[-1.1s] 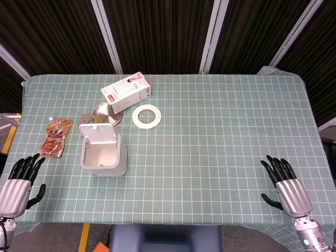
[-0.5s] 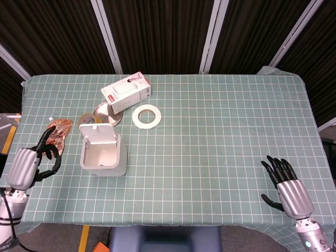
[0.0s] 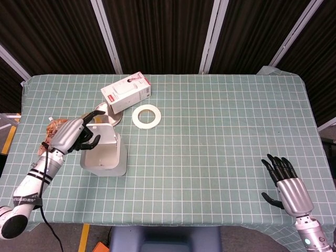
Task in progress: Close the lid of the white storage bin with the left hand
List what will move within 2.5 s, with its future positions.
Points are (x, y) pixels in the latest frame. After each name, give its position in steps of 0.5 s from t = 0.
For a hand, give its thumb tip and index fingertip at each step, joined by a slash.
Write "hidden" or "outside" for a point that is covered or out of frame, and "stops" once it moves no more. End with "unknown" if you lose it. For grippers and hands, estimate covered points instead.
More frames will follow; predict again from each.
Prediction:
left robot hand: (99, 136)/(104, 112) (99, 142)/(106, 122) (97, 160)/(106, 142) (95, 179)/(106, 160) (83, 178)/(92, 156) (51, 174)/(55, 151)
right robot hand: (262, 193)/(262, 160) (262, 194)/(262, 160) (262, 195)/(261, 162) (261, 197)/(261, 163) (261, 198)/(260, 164) (259, 200)/(258, 165)

